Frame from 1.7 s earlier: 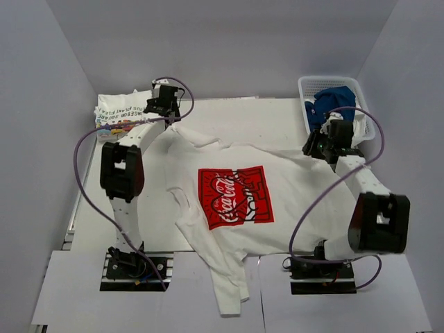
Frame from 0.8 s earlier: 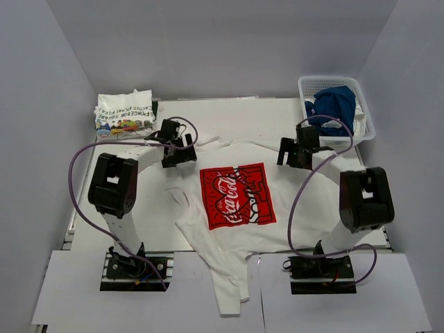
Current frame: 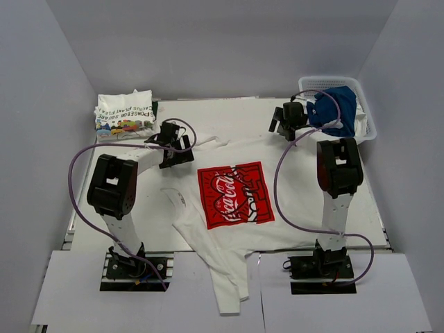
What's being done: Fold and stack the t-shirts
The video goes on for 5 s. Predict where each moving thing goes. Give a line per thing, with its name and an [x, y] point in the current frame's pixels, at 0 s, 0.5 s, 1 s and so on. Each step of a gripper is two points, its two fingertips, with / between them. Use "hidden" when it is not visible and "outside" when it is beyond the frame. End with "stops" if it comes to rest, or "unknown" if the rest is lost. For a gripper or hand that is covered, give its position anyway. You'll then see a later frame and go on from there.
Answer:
white t-shirt with red Coca-Cola print: [251, 198] [250, 198] [247, 190] [240, 173] [237, 166] [237, 166] [233, 166] stops
robot's left gripper: [170, 165]/[190, 160] [167, 169]/[186, 164] [168, 159]/[187, 155] [179, 122]/[197, 119] [174, 132]/[194, 127] [180, 187]/[198, 179] [165, 191]/[183, 180] [136, 176]/[155, 166] [190, 182]/[207, 174] [210, 222]/[230, 219] [165, 241]/[188, 231]
robot's right gripper: [274, 127]/[293, 131] [264, 126]/[284, 126] [273, 173]/[293, 175] [272, 152]/[291, 154] [261, 158]/[280, 157] [266, 186]/[285, 190] [268, 187]/[287, 191] [269, 186]/[288, 190] [262, 188]/[280, 191] [250, 194]/[267, 197] [259, 185]/[276, 193]

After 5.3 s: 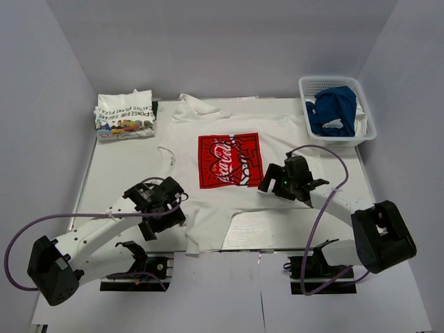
white t-shirt with red Coca-Cola print: [234, 166] [234, 166] [234, 164] [232, 154] [232, 153] [232, 153] [231, 153] [231, 155] [229, 159] [228, 161] [230, 153]
robot's left gripper: [157, 237]/[180, 225] [172, 188]/[194, 180] [168, 172]/[187, 165] [172, 135]/[190, 130] [167, 145]/[186, 137] [168, 220]/[185, 209] [178, 221]/[178, 221] [181, 228]/[181, 228] [180, 237]/[180, 237] [182, 236]/[182, 236] [193, 184]/[193, 184]
robot's right gripper: [259, 187]/[277, 193] [265, 188]/[284, 192] [261, 177]/[281, 180] [264, 178]/[284, 179] [273, 168]/[294, 174] [286, 183]/[307, 191] [298, 188]/[317, 199] [302, 198]/[320, 211] [309, 200]/[309, 200] [308, 202]/[308, 202] [305, 188]/[305, 188]

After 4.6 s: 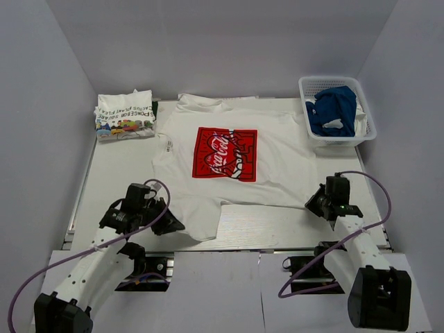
white t-shirt with red Coca-Cola print: [228, 161] [230, 151] [232, 142] [232, 139] [232, 139] [228, 157] [221, 191] stops
robot's left gripper: [184, 227]/[184, 227] [193, 171]/[193, 171] [193, 120]/[193, 120] [182, 110]/[198, 102] [182, 141]/[198, 133] [177, 170]/[193, 160] [161, 197]/[180, 185] [160, 143]/[178, 132] [158, 139]/[174, 130] [164, 139]/[165, 139] [166, 139]/[166, 139]
robot's right gripper: [307, 204]/[307, 204] [305, 184]/[305, 184] [306, 163]/[306, 163] [299, 146]/[312, 153] [279, 156]/[298, 162] [278, 171]/[297, 178] [284, 183]/[304, 191] [279, 156]/[299, 164] [278, 148]/[298, 155] [277, 144]/[296, 150] [277, 142]/[293, 148]

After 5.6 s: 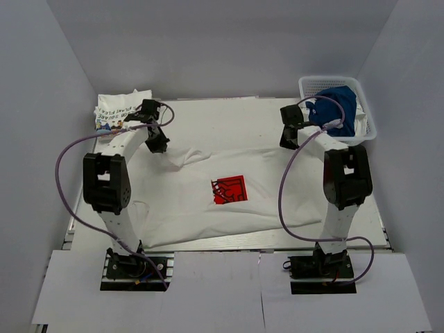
white t-shirt with red Coca-Cola print: [221, 192] [228, 200] [232, 208] [232, 211] [229, 206] [224, 188] [224, 173] stops
robot's left gripper: [164, 151]/[164, 151] [163, 183]/[163, 183] [159, 232]/[171, 224] [161, 213]/[179, 200] [165, 215]/[183, 203] [193, 148]/[207, 135] [234, 109]/[245, 103] [213, 99]/[227, 90] [168, 96]/[189, 86] [150, 196]/[168, 182] [152, 201]/[170, 187]
robot's right gripper: [289, 147]/[289, 147] [296, 153]/[296, 153] [302, 170]/[304, 170] [298, 160]/[319, 167] [267, 179]/[286, 182] [246, 214]/[264, 210] [234, 269]/[244, 252] [231, 245]/[244, 227] [210, 226]/[228, 213] [211, 226]/[214, 225] [213, 224]/[213, 224]

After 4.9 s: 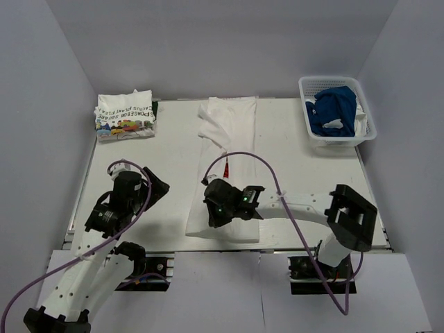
white t-shirt with red Coca-Cola print: [226, 172] [230, 175] [233, 177] [234, 177] [234, 177] [234, 177] [234, 177] [234, 174] [232, 166] [231, 154] [230, 150]
robot's left gripper: [150, 200]/[168, 185] [159, 204]/[178, 192] [162, 212]/[181, 201] [166, 215]/[185, 205] [179, 226]/[197, 217] [199, 241]/[219, 238] [206, 250]/[217, 249] [216, 246]/[216, 246] [221, 208]/[221, 208] [207, 169]/[207, 169] [208, 152]/[208, 152]
robot's right gripper: [210, 224]/[210, 224] [235, 238]/[235, 238] [225, 225]/[225, 225] [249, 237]/[249, 237] [233, 232]/[254, 227] [256, 237]/[277, 238] [260, 243]/[277, 246] [268, 245]/[268, 245] [258, 207]/[258, 207] [254, 163]/[254, 163] [251, 147]/[251, 147]

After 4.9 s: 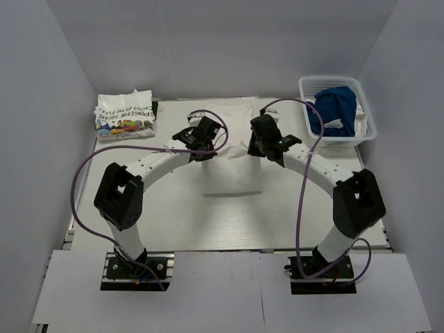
white t-shirt with red Coca-Cola print: [230, 151] [228, 146] [228, 146] [228, 146] [228, 148] [226, 156] [225, 159] [225, 156] [227, 152] stops
robot's left gripper: [207, 155]/[207, 155] [197, 145]/[216, 140] [188, 168]/[209, 163] [197, 189]/[211, 186] [205, 188]/[205, 188] [205, 181]/[205, 181] [198, 154]/[198, 154] [196, 145]/[196, 145] [203, 130]/[205, 129] [195, 137]/[211, 132] [198, 152]/[211, 148]
robot's right gripper: [252, 149]/[252, 149] [240, 142]/[258, 144] [246, 162]/[265, 163] [251, 189]/[268, 188] [255, 189]/[255, 189] [257, 184]/[257, 184] [252, 158]/[252, 158] [254, 147]/[254, 147] [253, 128]/[254, 128] [249, 131]/[264, 135] [246, 146]/[262, 149]

